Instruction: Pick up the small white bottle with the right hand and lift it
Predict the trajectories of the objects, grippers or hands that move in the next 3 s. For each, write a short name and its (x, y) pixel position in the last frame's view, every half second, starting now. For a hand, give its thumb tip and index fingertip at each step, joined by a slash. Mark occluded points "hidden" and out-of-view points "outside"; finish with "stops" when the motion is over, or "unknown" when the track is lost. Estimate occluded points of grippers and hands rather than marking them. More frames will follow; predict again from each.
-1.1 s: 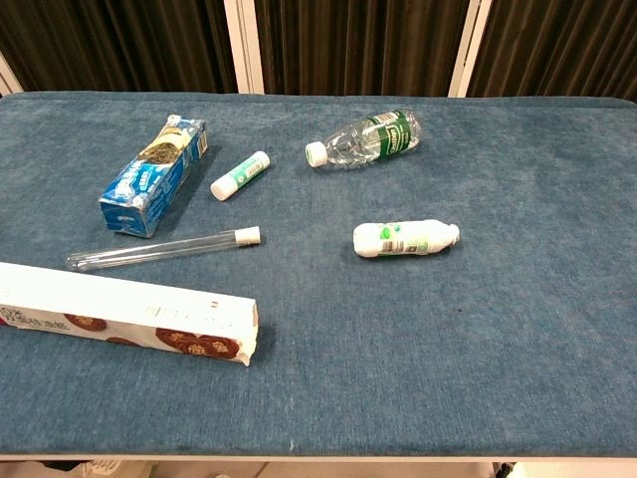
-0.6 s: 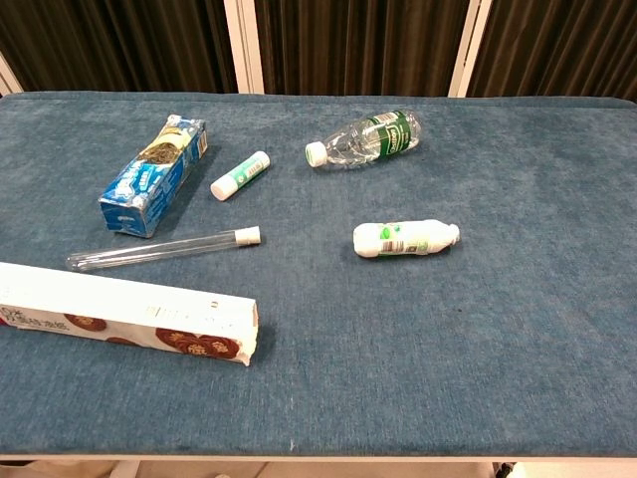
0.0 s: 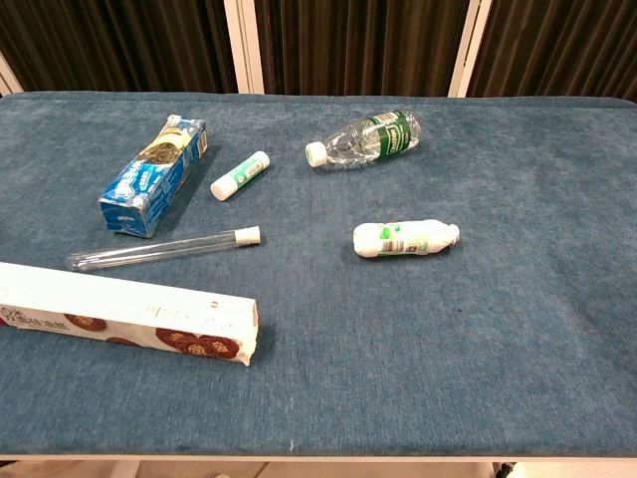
small white bottle: (405, 239) (405, 239) (405, 239) (405, 239) (401, 233) (392, 169) (405, 50)
robot hand: outside (510, 237)/(453, 158) (414, 242)/(376, 190) (397, 256)/(373, 217) (388, 248)/(378, 219) (377, 178)/(376, 148) (396, 60)/(401, 16)

